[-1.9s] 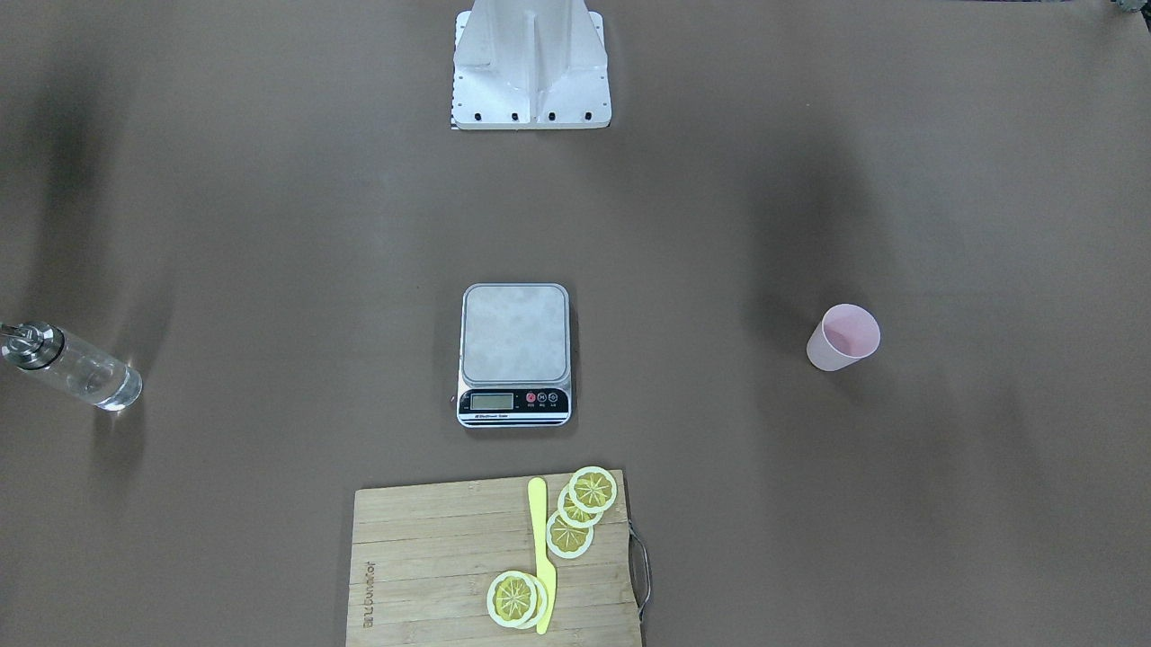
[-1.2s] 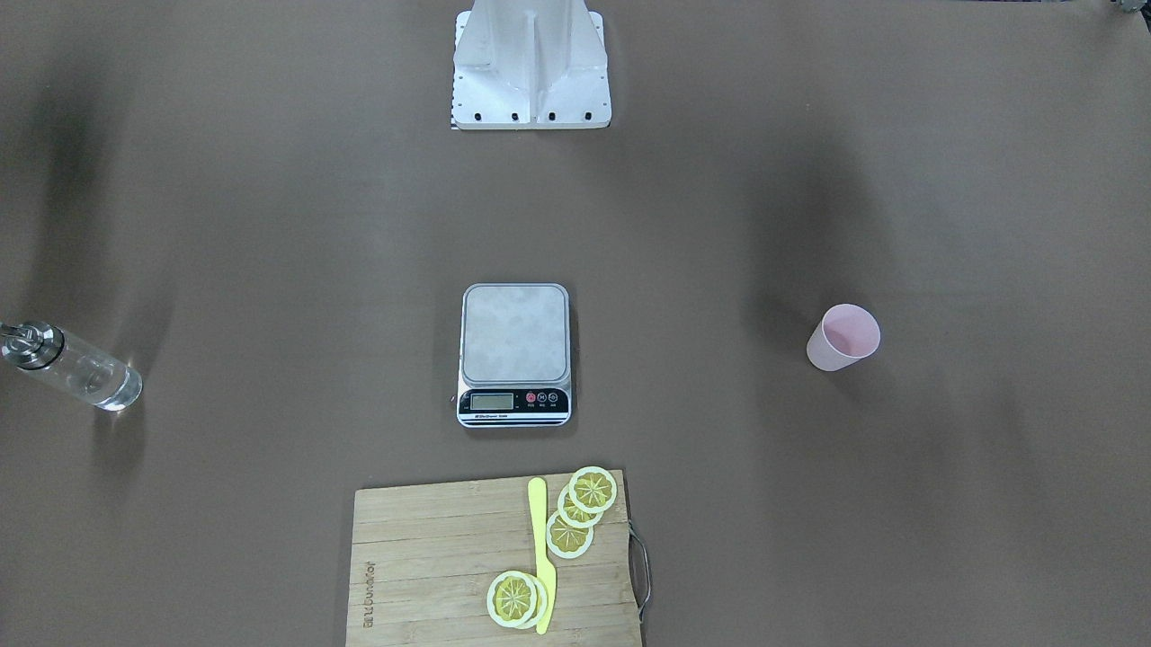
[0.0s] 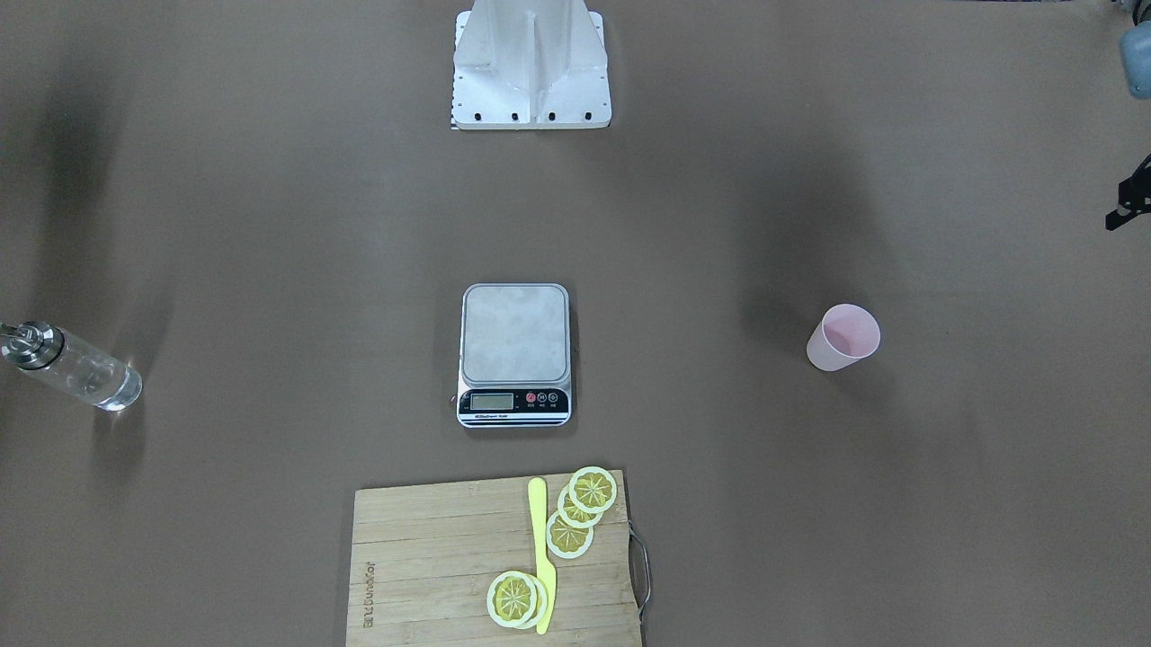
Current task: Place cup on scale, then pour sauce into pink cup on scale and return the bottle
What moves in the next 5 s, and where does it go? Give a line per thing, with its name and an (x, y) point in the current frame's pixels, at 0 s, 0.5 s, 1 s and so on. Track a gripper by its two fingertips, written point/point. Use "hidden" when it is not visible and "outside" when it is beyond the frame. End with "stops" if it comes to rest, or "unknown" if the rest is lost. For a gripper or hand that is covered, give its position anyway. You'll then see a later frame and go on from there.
pink cup: (842, 336) (842, 336) (842, 336) (842, 336) (842, 336) (842, 336) (842, 336) (828, 336) (765, 337) (701, 338) (629, 321)
robot's left gripper: outside/(1109, 234) outside/(1115, 266) outside/(1109, 279) (1110, 313)/(1038, 276) (1016, 314)/(953, 299) (947, 328)/(887, 323) (896, 334)/(857, 330) (873, 334)/(872, 334) (845, 342)/(843, 342) (750, 343)/(749, 343) (659, 321)/(657, 322)

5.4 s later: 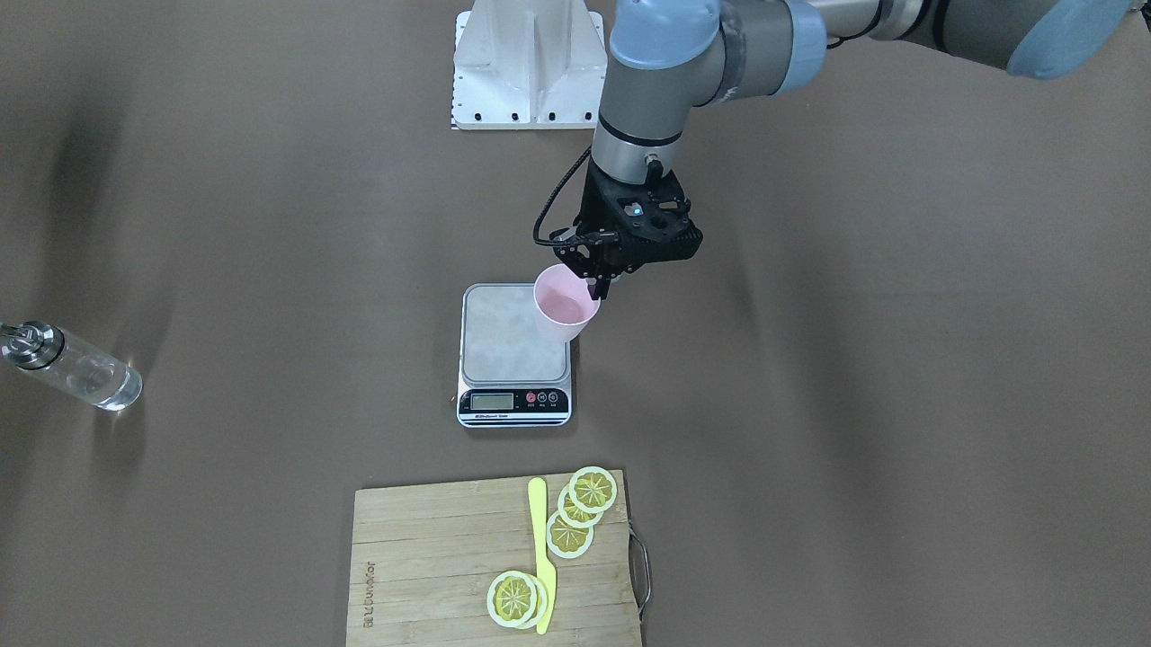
pink cup: (565, 302) (549, 307) (533, 311) (520, 314) stops
robot's left gripper: (601, 300)/(599, 301) (561, 297)/(559, 297) (552, 309)/(550, 309) (548, 305)/(546, 305) (544, 303)/(542, 303) (544, 303)/(543, 303) (543, 303)/(542, 304) (543, 302)/(540, 303) (553, 302)/(529, 304) (587, 290)/(515, 289) (760, 287)/(683, 271)

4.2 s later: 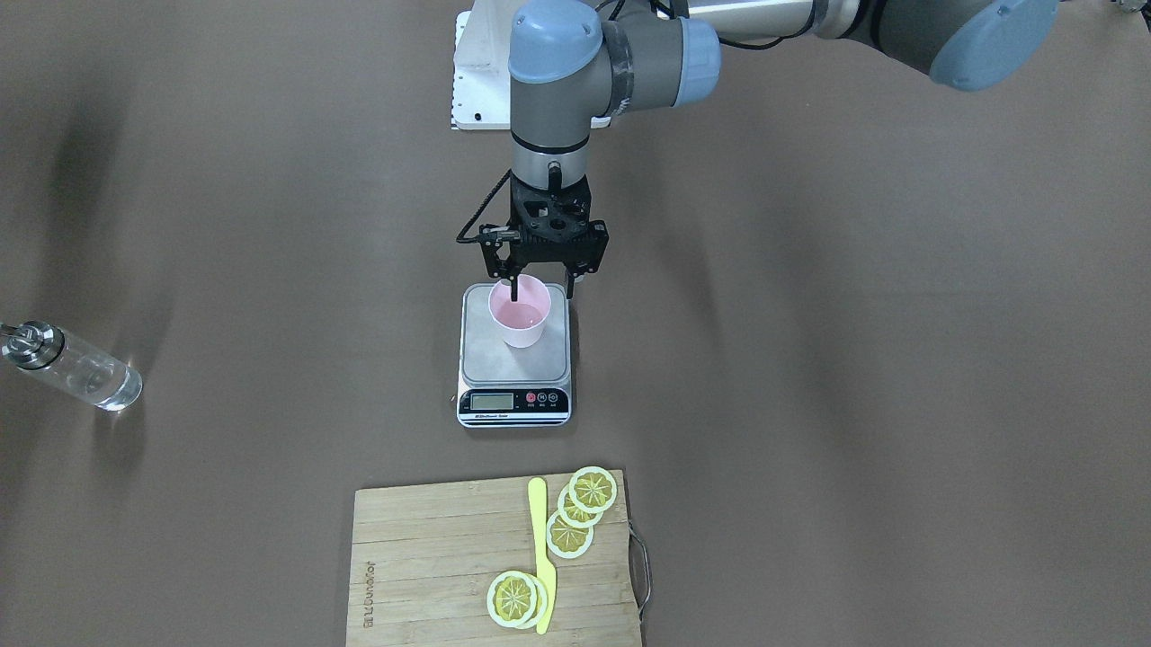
robot's left gripper: (558, 299)/(519, 301) (642, 285)/(567, 278) (865, 298)/(785, 280) outside/(1067, 279) outside/(1131, 266) outside/(1130, 260) stops
robot's right gripper: outside outside outside (46, 245)/outside (82, 282)/(7, 288) (111, 300)/(37, 306) (130, 330)/(59, 339) (138, 352)/(66, 361) (139, 366)/(66, 374) (144, 376)/(71, 384) (132, 383)/(73, 389)

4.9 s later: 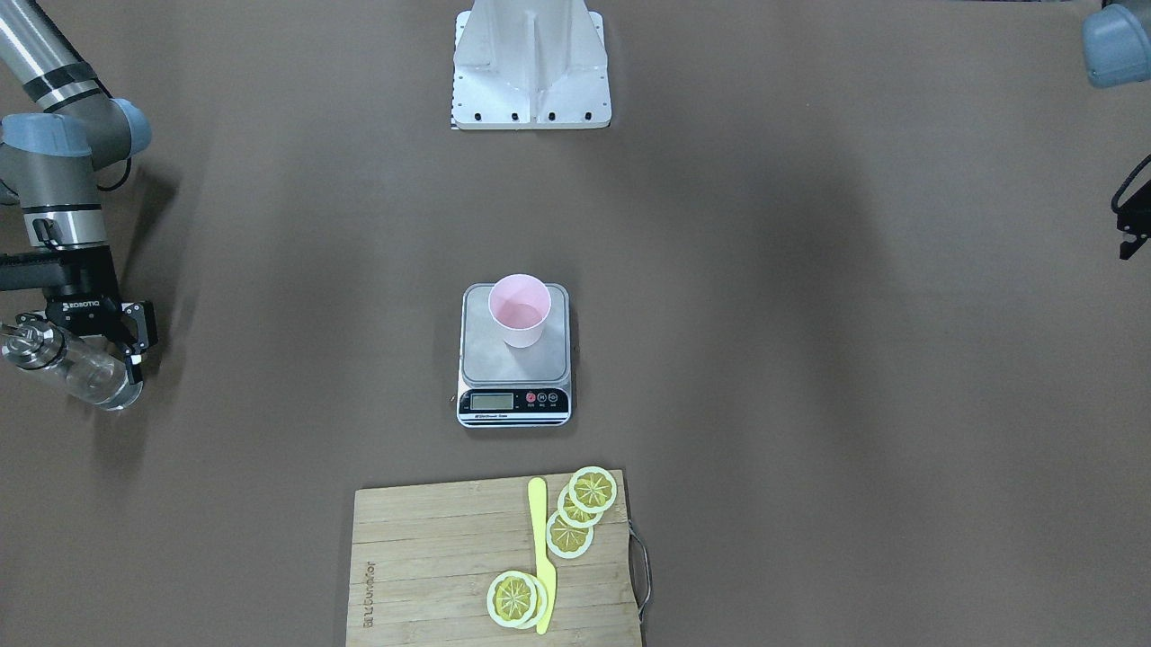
clear glass bottle with metal spout: (76, 367) (72, 364) (68, 362) (65, 359) (95, 346) (177, 324) (263, 300) (312, 283) (350, 267) (367, 265) (371, 272)
robot's left gripper: outside/(1127, 256) outside/(1128, 256) outside/(1127, 256) outside/(1123, 254) outside outside stops
robot's right gripper: (136, 380)/(69, 387) (126, 387)/(74, 392) (120, 386)/(68, 392) (123, 383)/(70, 389) (148, 374)/(92, 377) (218, 346)/(160, 344) (313, 322)/(259, 315) (353, 297)/(305, 286) (346, 286)/(304, 271) (346, 290)/(310, 273) (350, 303)/(321, 285)

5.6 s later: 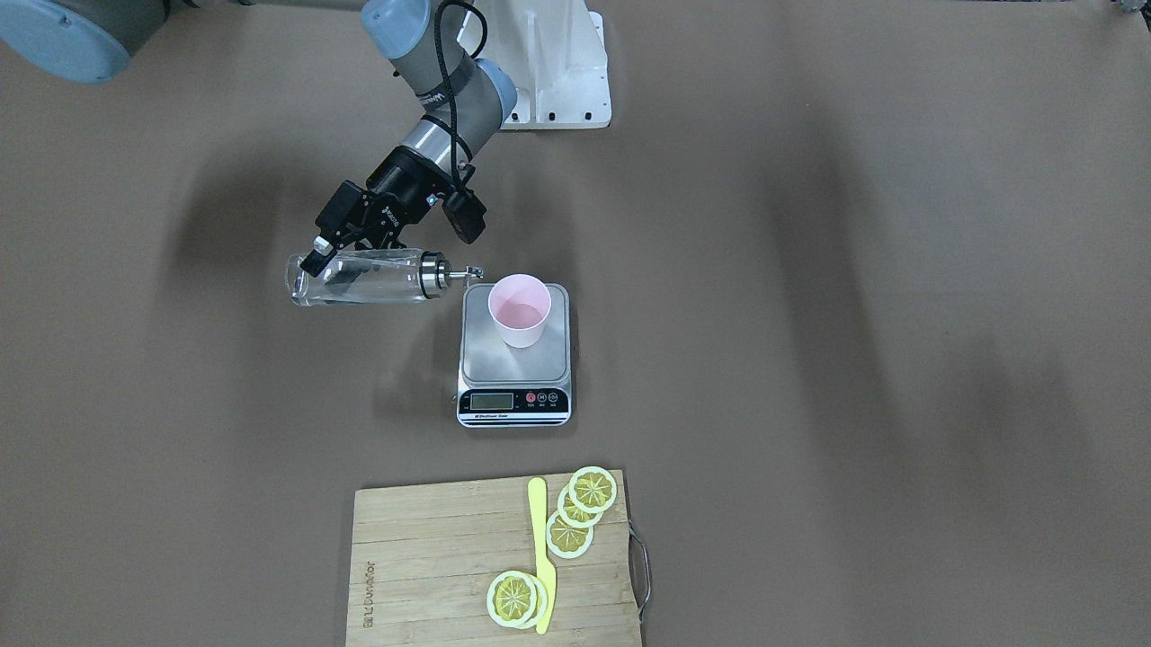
clear glass bottle with metal spout: (372, 277) (364, 285) (370, 284) (377, 282) (384, 280) (383, 279) (380, 278) (372, 275) (343, 275) (315, 283) (289, 304)
robot's right gripper: (329, 297)/(305, 277) (319, 302)/(300, 282) (326, 296)/(313, 277) (331, 295)/(319, 276) (335, 293)/(323, 273) (335, 295)/(321, 273) (335, 297)/(317, 273) (333, 294)/(310, 268) (326, 305)/(292, 279) (298, 305)/(247, 284) (304, 334)/(248, 323)

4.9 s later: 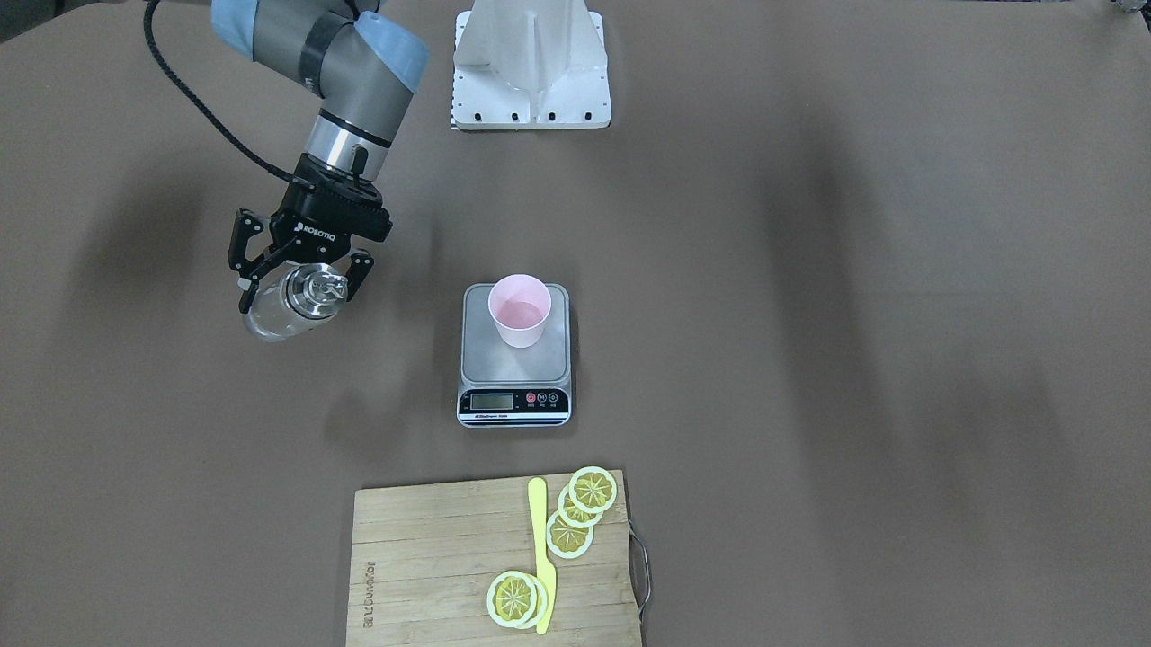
clear glass bottle with metal spout: (293, 302) (275, 310) (258, 318) (248, 333) (243, 343) (243, 346) (243, 347) (246, 346) stops
robot's right gripper: (303, 328)/(247, 314) (308, 341)/(252, 337) (301, 344)/(247, 348) (291, 361)/(241, 367) (285, 367)/(235, 372) (283, 369)/(234, 373) (284, 368)/(235, 372) (287, 368)/(239, 372) (296, 363)/(233, 369) (300, 359)/(231, 365) (309, 319)/(241, 329)

